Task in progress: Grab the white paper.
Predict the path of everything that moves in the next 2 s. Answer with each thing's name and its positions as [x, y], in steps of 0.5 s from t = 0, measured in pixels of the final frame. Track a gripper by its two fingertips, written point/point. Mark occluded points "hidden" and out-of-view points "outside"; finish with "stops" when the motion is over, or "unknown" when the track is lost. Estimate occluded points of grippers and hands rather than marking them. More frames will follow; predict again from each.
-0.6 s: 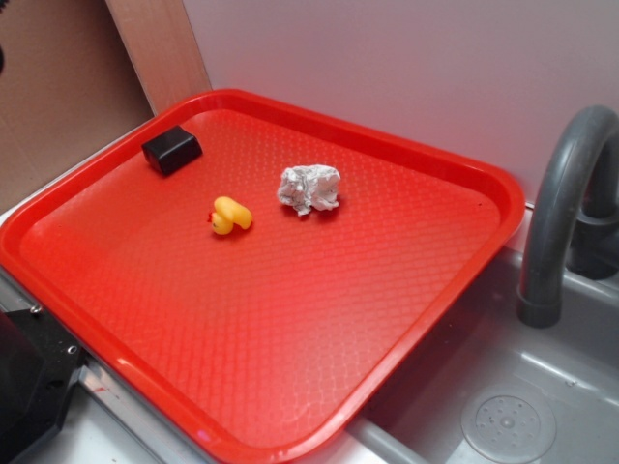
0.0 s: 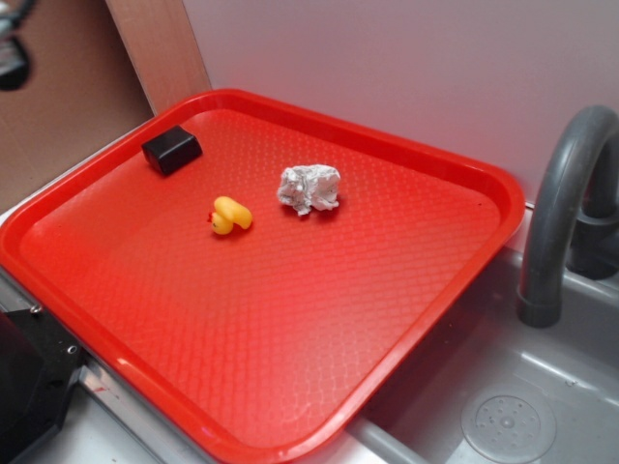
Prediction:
crumpled white paper: [309, 188] [309, 188] [309, 188] [311, 186] [279, 174]
yellow rubber duck: [230, 216] [230, 216] [230, 216] [230, 216] [220, 224]
robot's right gripper: [16, 7]/[58, 20] [198, 21]/[215, 43] [305, 91]/[289, 126] [336, 161]/[321, 197] [329, 171]/[327, 199]

